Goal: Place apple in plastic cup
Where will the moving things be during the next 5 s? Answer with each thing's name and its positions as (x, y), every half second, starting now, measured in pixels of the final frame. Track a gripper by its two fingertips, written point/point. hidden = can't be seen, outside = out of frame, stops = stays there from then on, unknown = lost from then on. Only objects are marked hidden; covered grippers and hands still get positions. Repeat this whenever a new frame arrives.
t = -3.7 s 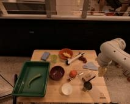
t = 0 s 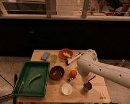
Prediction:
red apple: (73, 74) (73, 74) (73, 74) (73, 74) (73, 74) (73, 74) (73, 74) (73, 74) (73, 72) (73, 70) (73, 68)
robot's right gripper: (85, 82)/(76, 69) (84, 82)/(75, 69) (80, 80)/(70, 68) (78, 79)/(69, 67) (77, 78)/(70, 66) (77, 78)/(71, 66) (77, 79)/(71, 67) (76, 79)/(71, 67) (74, 76)/(71, 70) (73, 72)/(73, 71) (74, 69)/(74, 68)

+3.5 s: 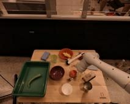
red apple: (73, 74) (73, 72) (73, 70) (73, 68) (72, 66) (72, 65) (71, 63) (70, 63) (69, 62) (68, 62) (67, 61)
robot's right gripper: (76, 79)/(71, 67) (74, 76)/(71, 70) (73, 72)/(73, 71) (74, 69)/(74, 68) (75, 65)/(75, 64) (73, 65)/(73, 64) (72, 63)/(72, 62) (69, 62)/(69, 61) (68, 61)/(67, 61) (66, 61)/(66, 60) (65, 61)/(65, 60)

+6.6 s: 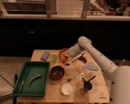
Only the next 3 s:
red apple: (64, 59) (61, 58) (59, 57) (56, 56) (54, 54) stops
robot's right gripper: (64, 60)/(64, 59) (61, 59)/(61, 58) (59, 58)/(58, 57) (56, 57)/(56, 56) (54, 55)/(53, 53) (54, 57)/(51, 49) (56, 58)/(51, 46)

